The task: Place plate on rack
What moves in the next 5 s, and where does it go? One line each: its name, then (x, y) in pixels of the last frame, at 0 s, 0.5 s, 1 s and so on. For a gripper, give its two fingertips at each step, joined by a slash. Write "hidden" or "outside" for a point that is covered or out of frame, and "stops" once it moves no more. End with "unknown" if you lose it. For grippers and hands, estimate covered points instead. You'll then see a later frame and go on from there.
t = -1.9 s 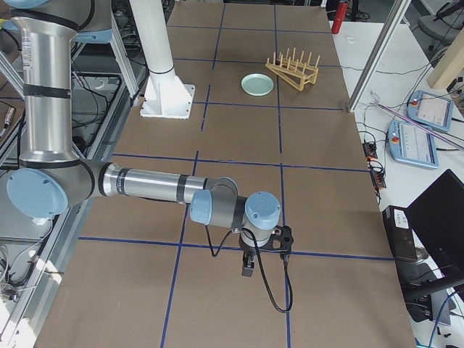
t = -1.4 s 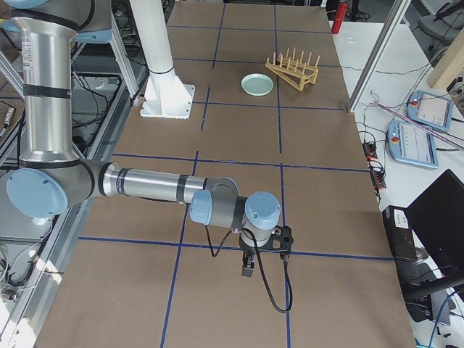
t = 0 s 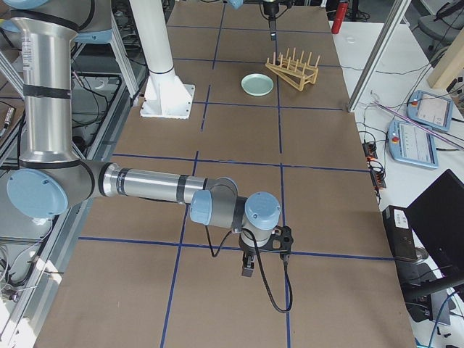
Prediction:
pale green plate: (257, 85) (257, 85) (257, 85) (257, 85) (257, 85) (257, 85) (257, 85) (257, 85) (255, 85) (259, 72) (267, 53)
robot's left gripper: (273, 36)/(273, 42) (264, 53)/(264, 61) (259, 70)/(259, 79) (255, 83)/(255, 93) (253, 90)/(254, 100) (253, 92)/(253, 100) (252, 93)/(253, 101) (252, 94)/(252, 101) (252, 98)/(252, 98) (253, 93)/(253, 93) (263, 63)/(263, 64)

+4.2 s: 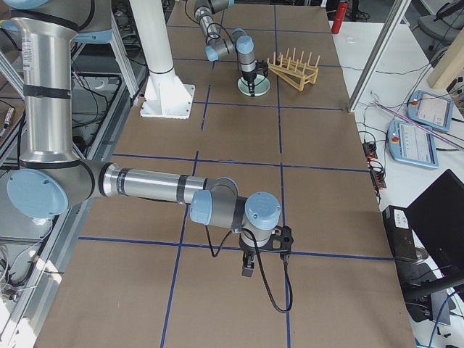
pale green plate: (254, 85) (262, 66) (270, 47) (282, 38) (294, 32) (307, 26) (312, 30) (315, 37) (313, 41) (311, 46) (309, 50)
robot's left gripper: (252, 97)/(252, 98) (255, 86)/(255, 86) (269, 52)/(269, 53) (295, 25)/(295, 25) (307, 14)/(308, 14) (312, 13)/(312, 12) (318, 16)/(318, 16) (318, 25)/(318, 25) (315, 33)/(316, 33) (314, 36)/(314, 36) (313, 40)/(313, 39)

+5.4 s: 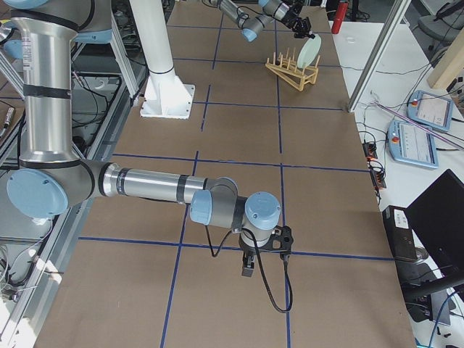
robot's left gripper: (313, 42)/(313, 41) (313, 43)/(313, 43) (311, 46)/(315, 41) (307, 47)/(315, 37) (307, 44)/(311, 39) (303, 36)/(304, 38) (301, 22)/(300, 29) (301, 10)/(298, 20) (295, 3)/(291, 11) outside/(275, 4) outside/(258, 3)

